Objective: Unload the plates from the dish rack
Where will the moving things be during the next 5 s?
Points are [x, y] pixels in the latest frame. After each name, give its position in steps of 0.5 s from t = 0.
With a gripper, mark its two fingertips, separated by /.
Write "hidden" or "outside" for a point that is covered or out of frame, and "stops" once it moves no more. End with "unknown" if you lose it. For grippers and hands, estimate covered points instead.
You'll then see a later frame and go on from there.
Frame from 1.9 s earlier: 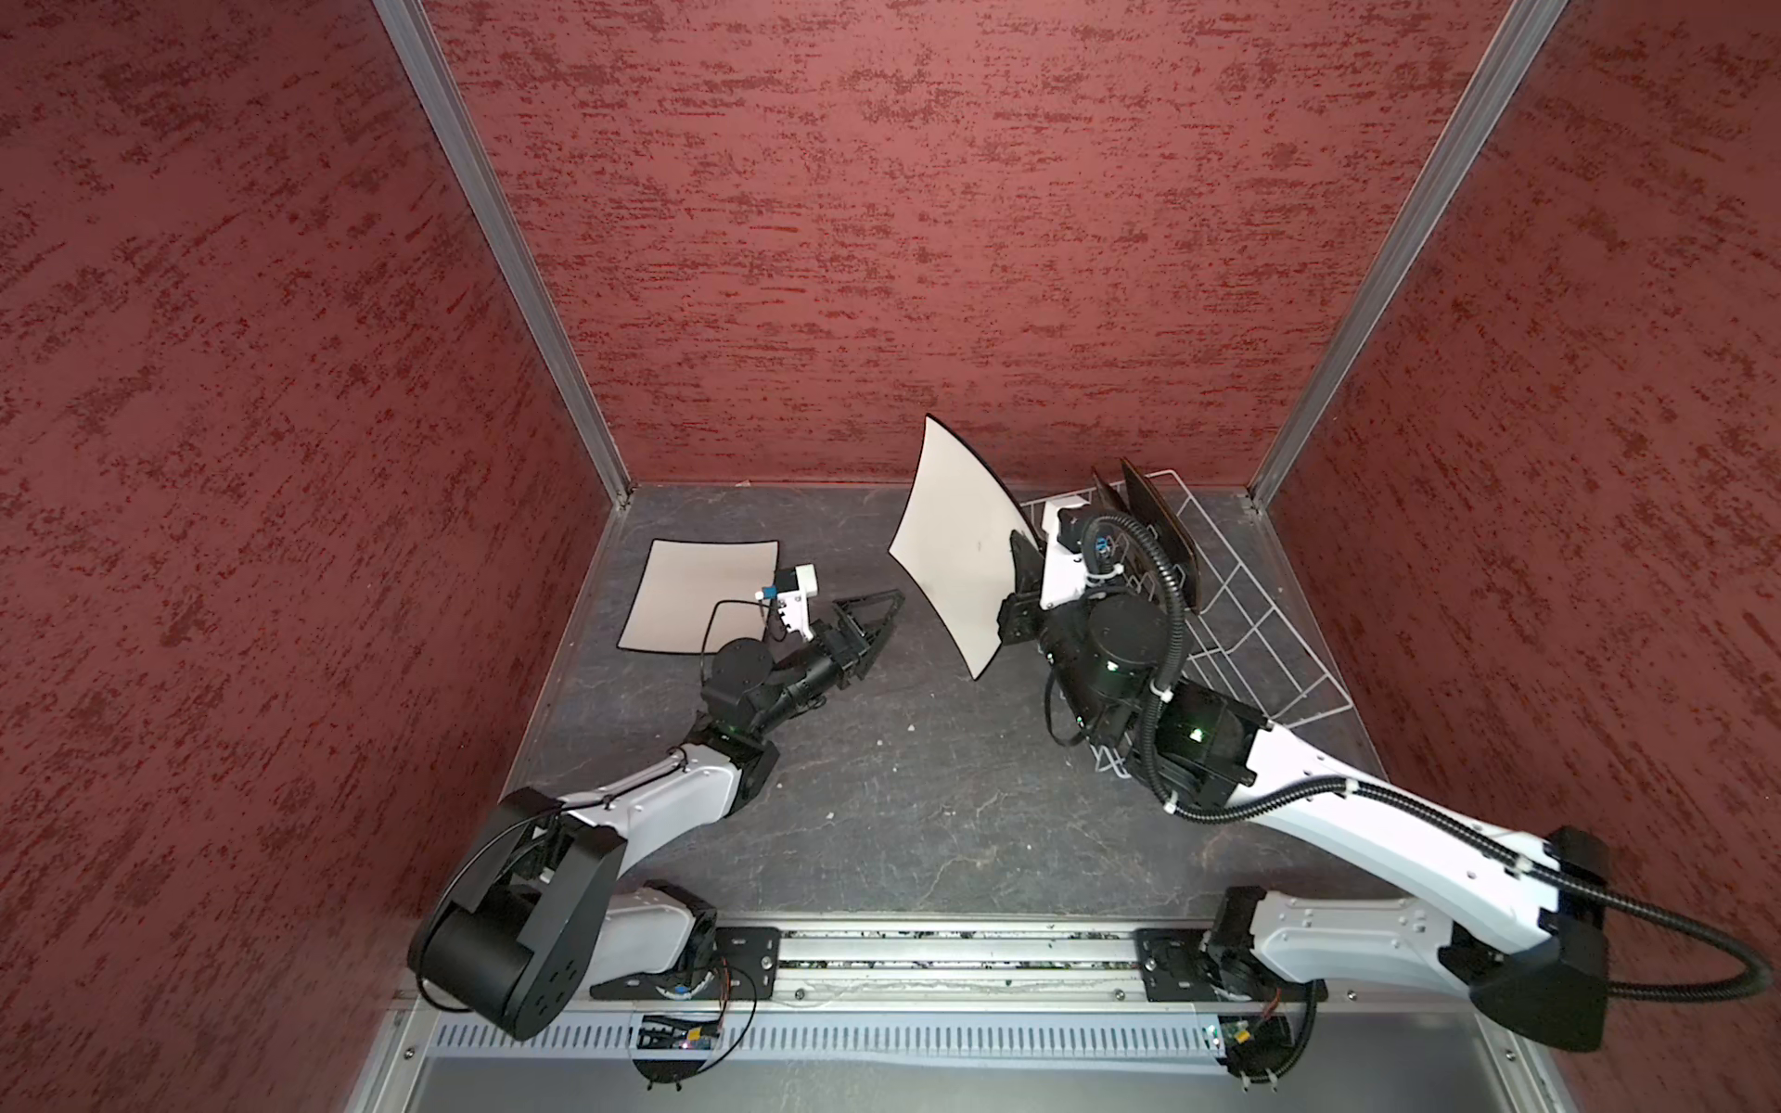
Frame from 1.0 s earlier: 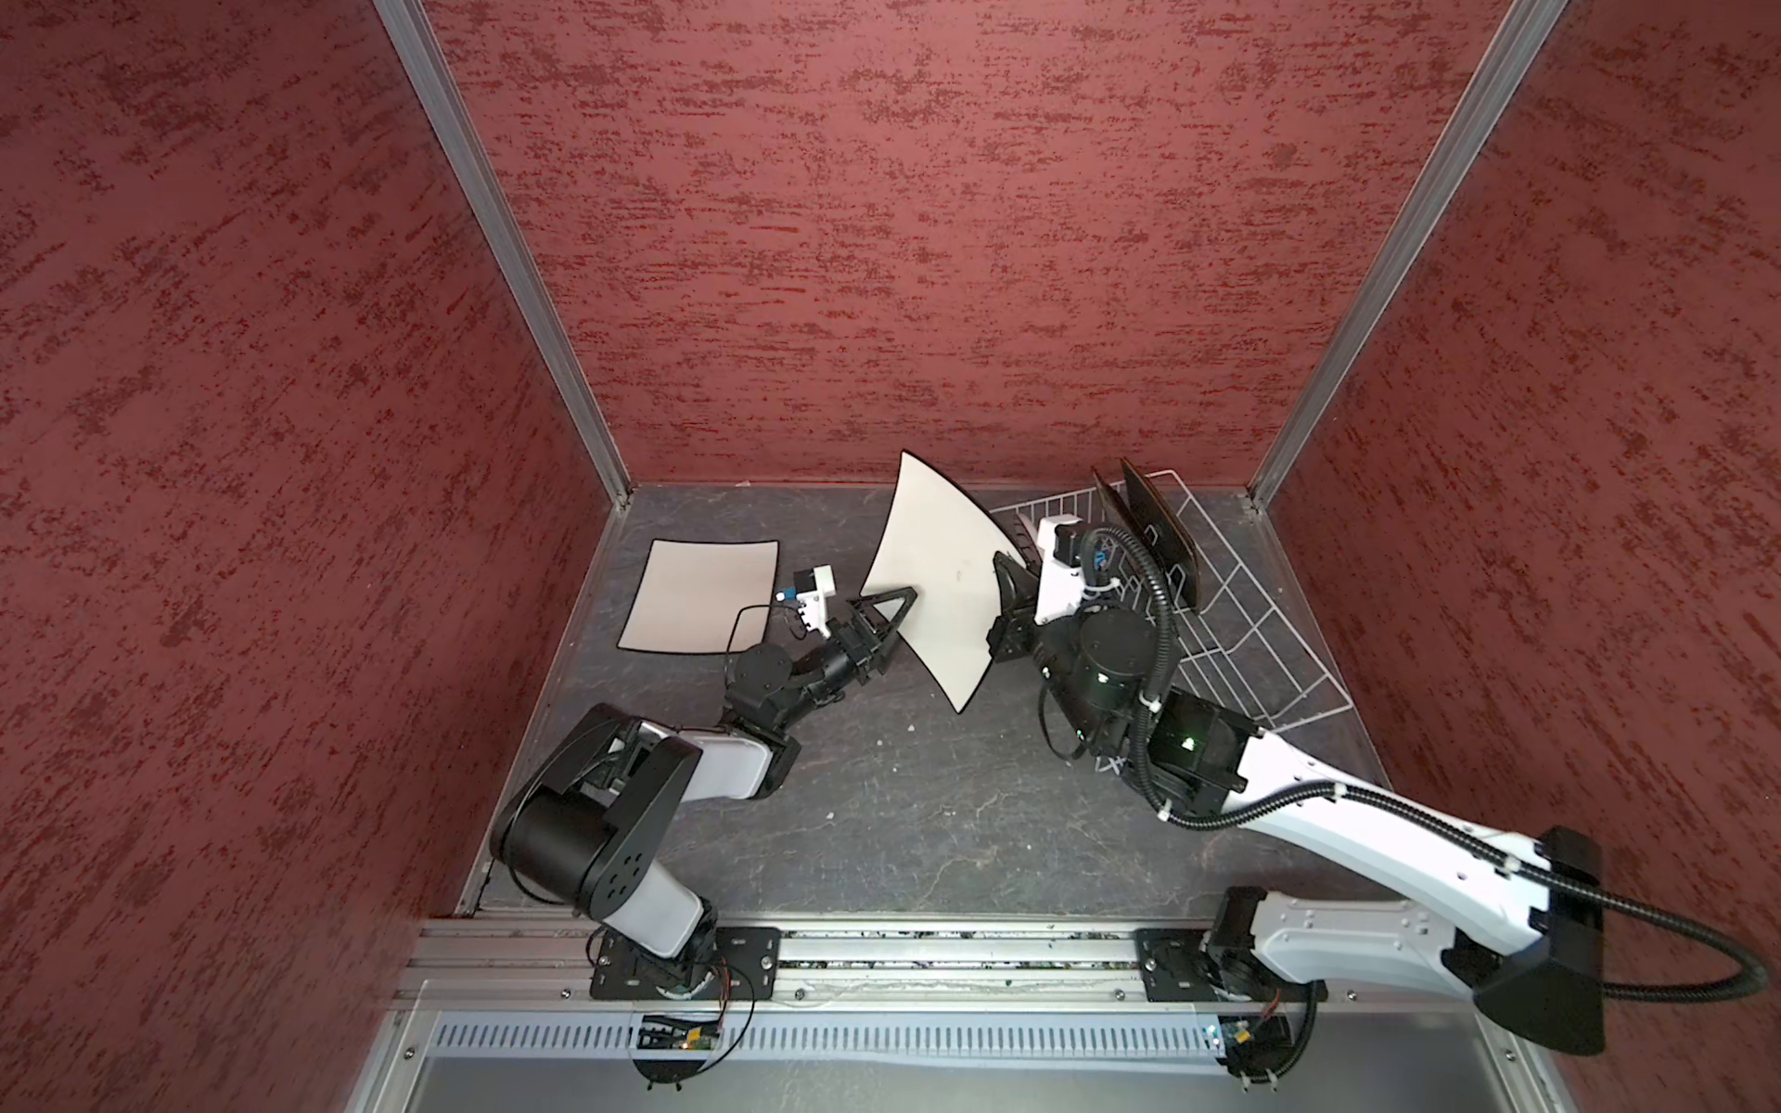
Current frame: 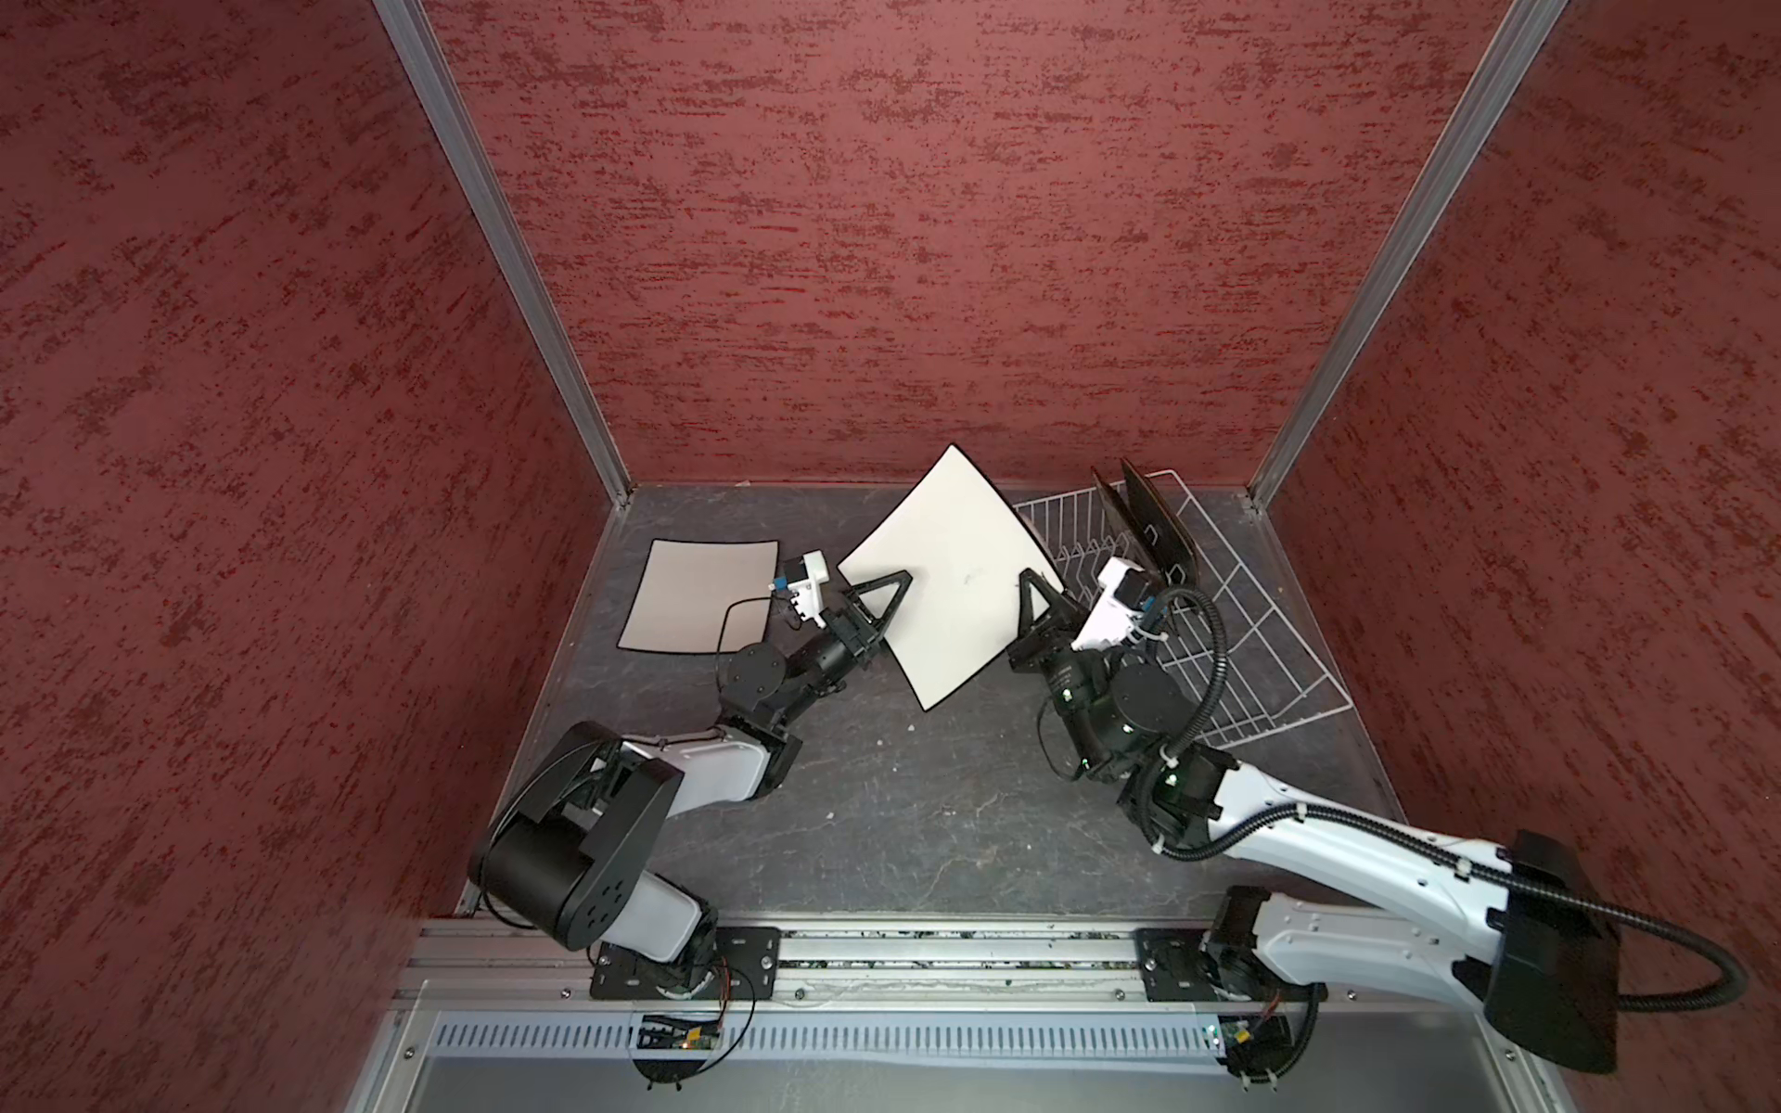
plain white square plate: [949, 576] [954, 570] [954, 570] [952, 568] [949, 565] [898, 561] [834, 556] [771, 551] [740, 598] [704, 604] [700, 591]
robot's left gripper: [912, 596]/[910, 577] [913, 595]/[911, 580] [913, 597]/[912, 583] [910, 593]/[910, 585] [905, 587]/[905, 585] [883, 591]/[883, 588] [826, 587]/[826, 584] [743, 585]/[745, 581] [721, 630]/[722, 623] [689, 638]/[689, 631] [688, 632]/[687, 625]
robot's right gripper: [1027, 573]/[1029, 573] [1037, 561]/[1039, 562] [1039, 563]/[1041, 564] [1035, 559]/[1036, 560] [1035, 553]/[1039, 557] [1046, 544]/[1064, 559] [1066, 542]/[1090, 557] [1062, 539]/[1087, 556] [1041, 528]/[1066, 545] [994, 488]/[1021, 506] [973, 488]/[1002, 506]

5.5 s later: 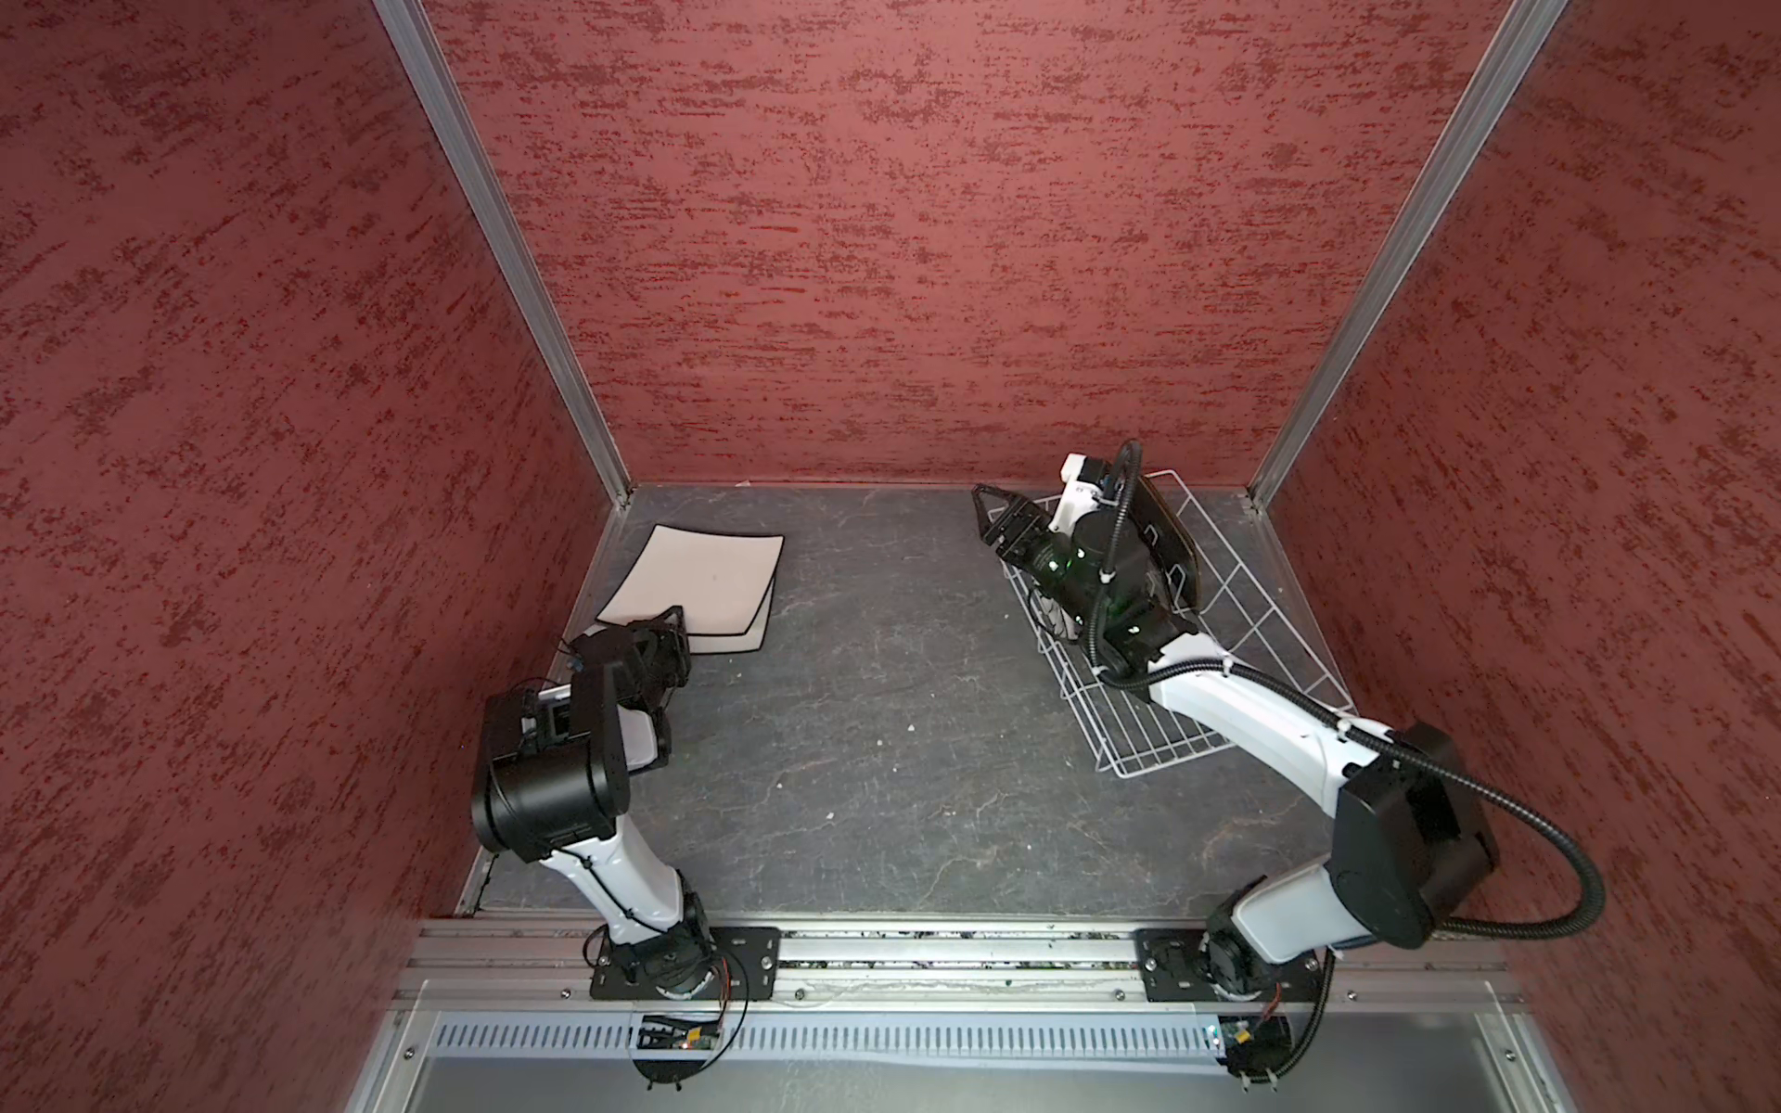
robot's left gripper: [680, 613]/[678, 606] [675, 615]/[674, 609] [673, 614]/[672, 608] [673, 612]/[673, 605] [675, 605]/[674, 595] [677, 615]/[674, 589] [679, 630]/[677, 591] [682, 647]/[683, 597] stops
robot's right gripper: [979, 488]/[1008, 507] [978, 490]/[1006, 510] [986, 487]/[1012, 509] [987, 486]/[1013, 508] [992, 488]/[1018, 510] [999, 490]/[1024, 512] [1007, 493]/[1030, 515] [1016, 501]/[1038, 522] [1018, 503]/[1040, 525] [1027, 503]/[1049, 526] [1033, 507]/[1056, 530]

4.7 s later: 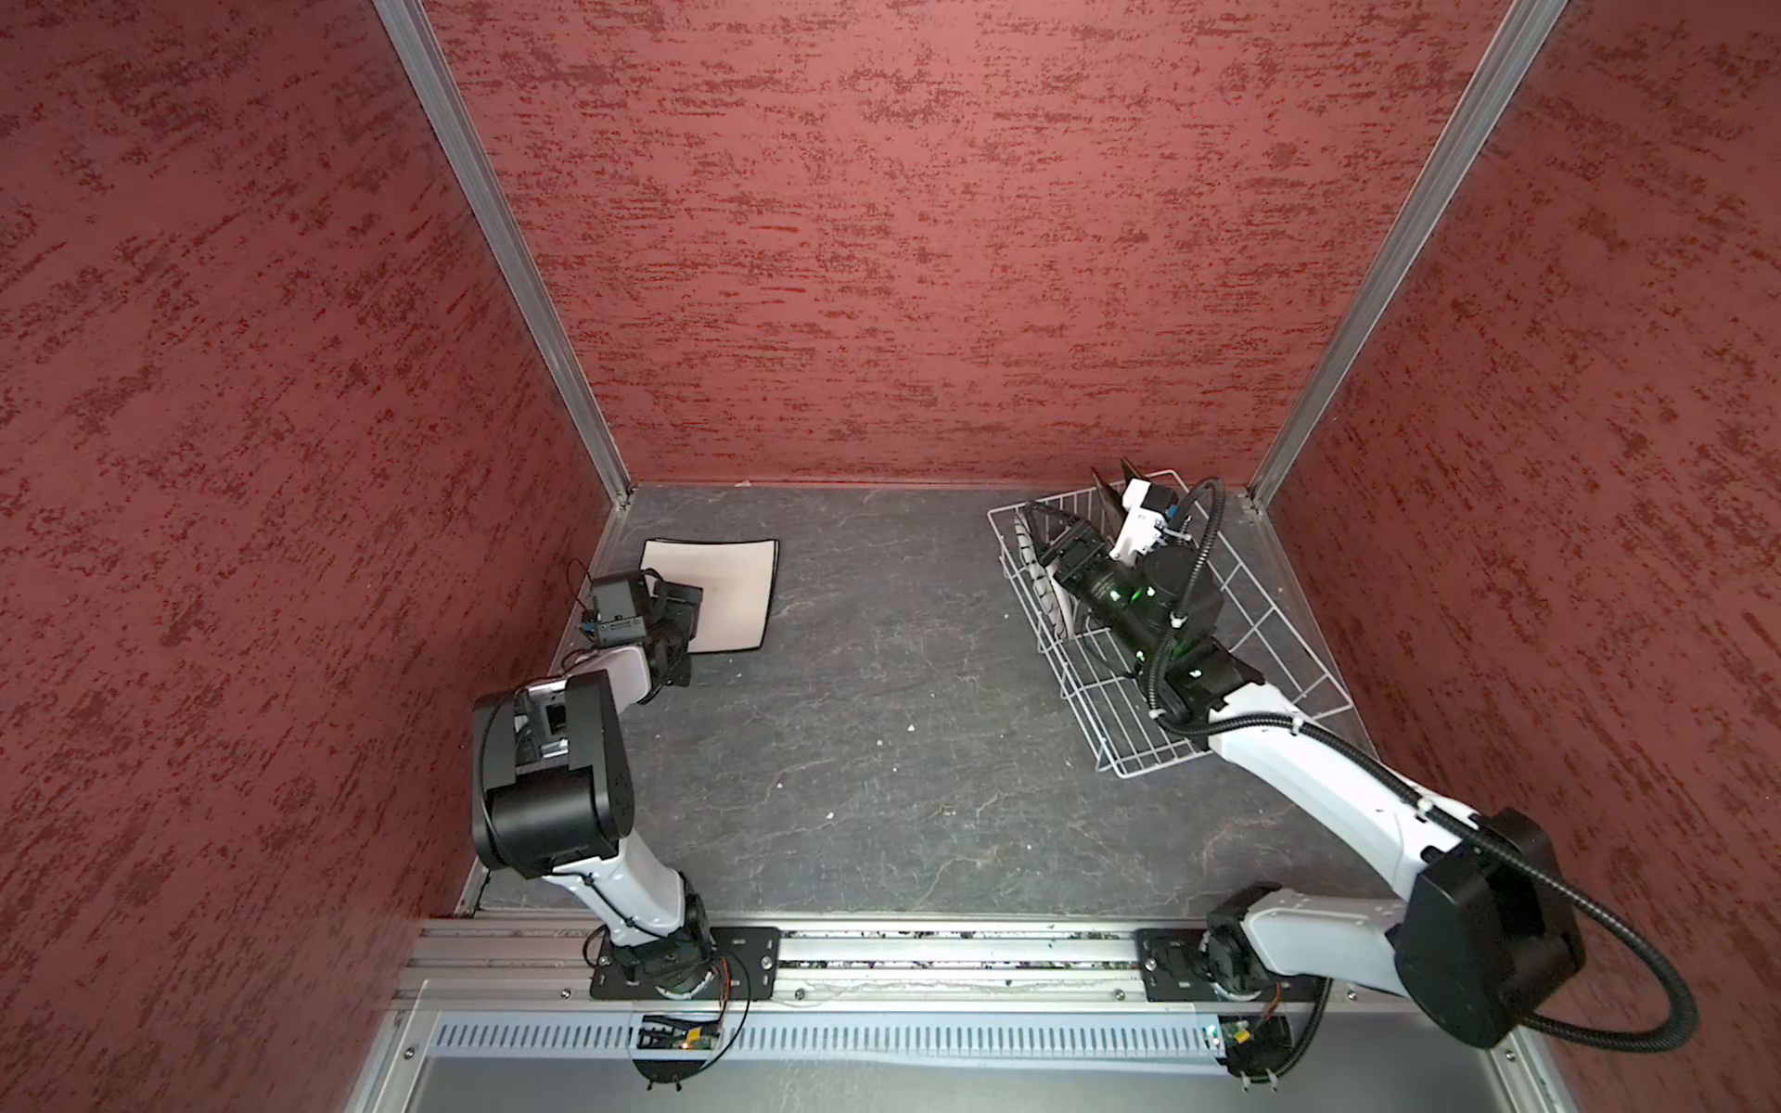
robot's left gripper: [687, 653]/[696, 593] [683, 658]/[694, 597] [677, 653]/[693, 593] [675, 650]/[691, 589] [684, 626]/[713, 569] [772, 630]/[831, 602] [812, 630]/[872, 612] [850, 632]/[910, 621] [836, 624]/[898, 615] stops
robot's right gripper: [1031, 505]/[1053, 527] [1037, 510]/[1059, 532] [1050, 512]/[1072, 534] [1060, 519]/[1082, 540] [1080, 526]/[1131, 543] [1099, 575]/[1165, 582] [1102, 562]/[1175, 556] [1112, 549]/[1180, 531] [1122, 554]/[1177, 537] [1126, 559]/[1178, 541] [1127, 566]/[1167, 553]

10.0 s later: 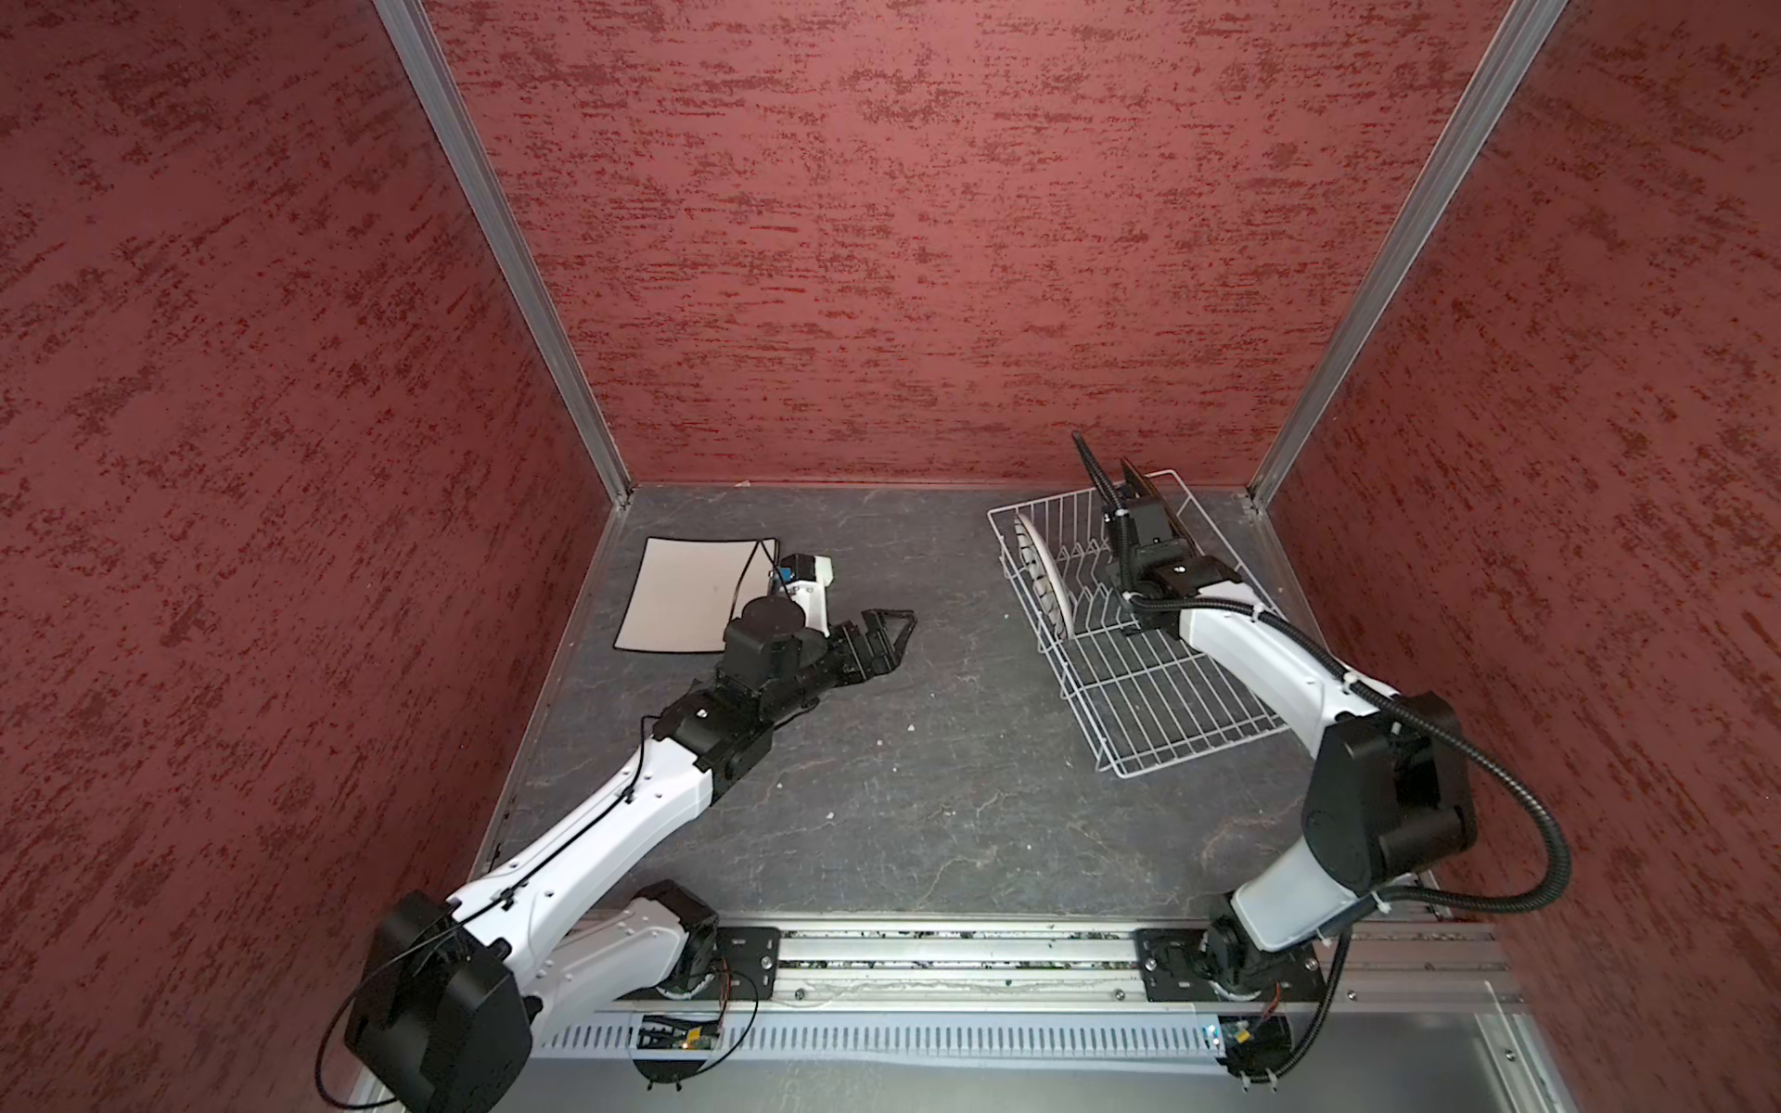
floral square plate: [1135, 545] [1133, 531] [1138, 526] [1145, 524] [1151, 525] [1154, 536] [1155, 559] [1160, 576] [1151, 571] [1124, 569] [1075, 571]
robot's right gripper: [1158, 566]/[1165, 563] [1161, 565]/[1169, 563] [1163, 558]/[1170, 556] [1168, 553]/[1175, 551] [1177, 550]/[1185, 548] [1179, 560]/[1187, 558] [1169, 570]/[1177, 568] [1181, 558]/[1190, 556] [1178, 544]/[1186, 543] [1173, 538]/[1180, 537] [1120, 534]/[1126, 534]

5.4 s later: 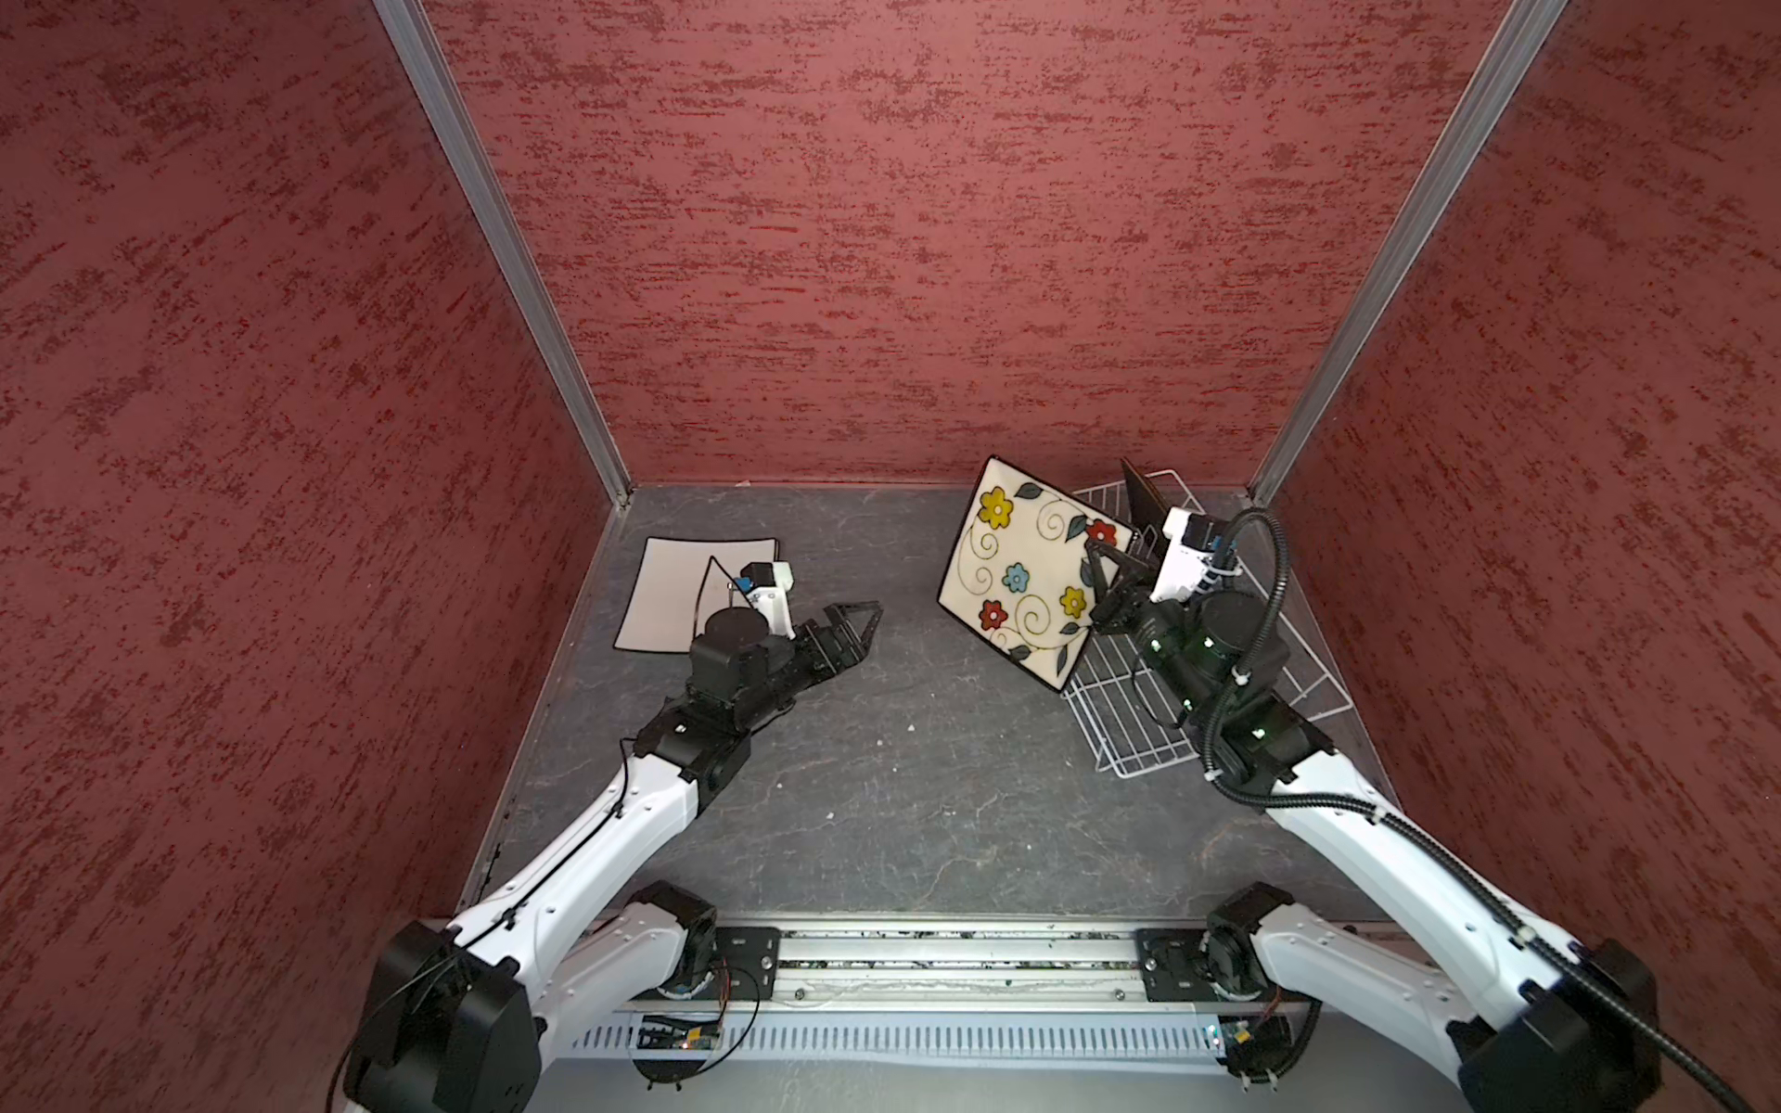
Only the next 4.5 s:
robot's left gripper: [836, 631]/[879, 608] [822, 630]/[861, 605] [842, 622]/[877, 605] [860, 619]/[889, 606] [879, 615]/[905, 610] [910, 597]/[933, 594] [957, 588]/[971, 586] [974, 576]/[986, 574] stops
robot's right gripper: [1087, 544]/[1092, 545] [1084, 540]/[1087, 541] [1082, 564]/[1083, 567] [1090, 561]/[1090, 563] [1100, 558]/[1099, 560] [1099, 567]/[1098, 569] [1111, 567]/[1109, 569] stops

